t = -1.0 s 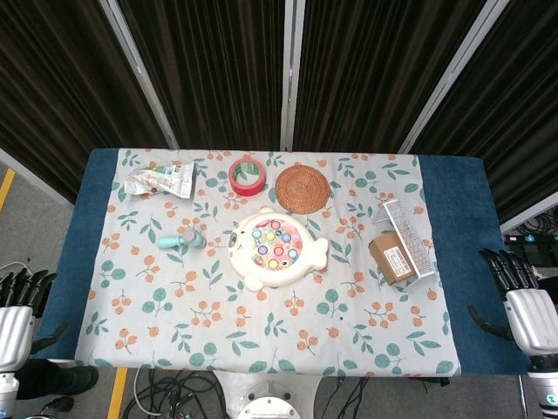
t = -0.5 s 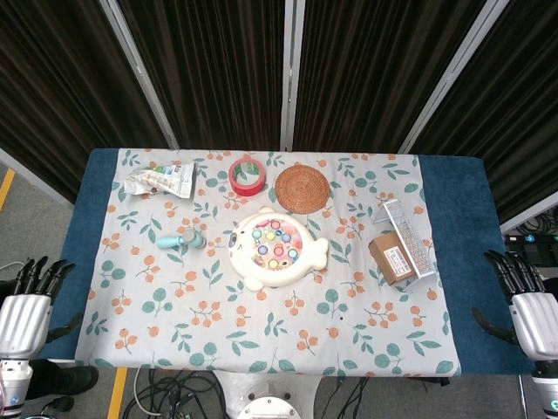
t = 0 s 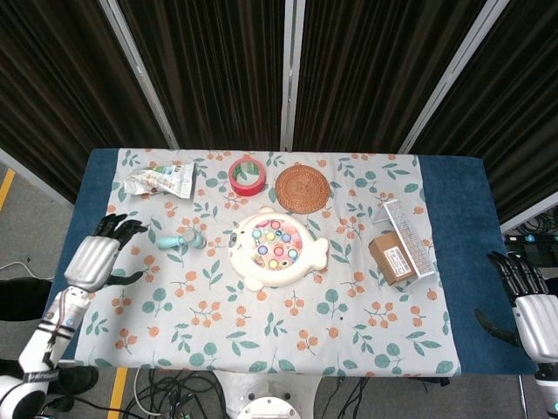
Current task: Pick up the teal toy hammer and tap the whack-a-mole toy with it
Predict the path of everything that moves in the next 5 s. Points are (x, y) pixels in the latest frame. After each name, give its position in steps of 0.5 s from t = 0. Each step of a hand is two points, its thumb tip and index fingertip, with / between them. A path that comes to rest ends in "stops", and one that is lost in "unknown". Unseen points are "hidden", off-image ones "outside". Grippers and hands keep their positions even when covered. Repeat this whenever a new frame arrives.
teal toy hammer: (183, 240) (183, 240) (183, 240) (183, 240) (183, 240) (184, 238) (188, 238) (206, 233) (236, 230) (247, 228) (248, 226)
left robot hand: (142, 273)/(146, 229) (176, 259)/(181, 226) (185, 253)/(187, 228) (188, 249)/(186, 230) (188, 246)/(185, 230) (189, 244)/(184, 230) (193, 243)/(189, 230) (211, 237)/(206, 228) (236, 235)/(234, 224) (248, 233)/(245, 223) (250, 231)/(248, 221)
right robot hand: (476, 310)/(487, 254) (475, 307)/(486, 252) (474, 306)/(485, 251) (473, 306)/(484, 251) (473, 306)/(484, 251) (473, 306)/(483, 251) (474, 306)/(485, 252) (476, 309)/(487, 254) (480, 312)/(492, 258) (483, 312)/(496, 258) (484, 312)/(498, 258)

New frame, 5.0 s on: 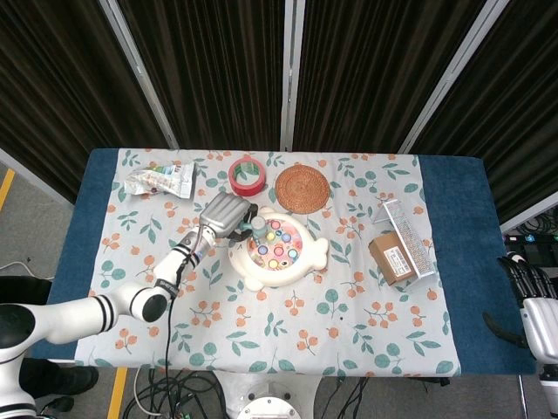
teal toy hammer: (248, 226) (261, 230) (270, 229) (277, 232) (262, 222) (200, 229) (198, 237) (199, 239) (194, 243) stops
left robot hand: (250, 231)/(248, 221) (262, 235)/(261, 224) (271, 235)/(270, 224) (279, 237)/(278, 227) (264, 227)/(263, 216) (204, 236)/(199, 227) (203, 244)/(199, 233) (202, 246)/(201, 233) (196, 253)/(203, 234) (195, 254)/(204, 218) (106, 245)/(98, 197)

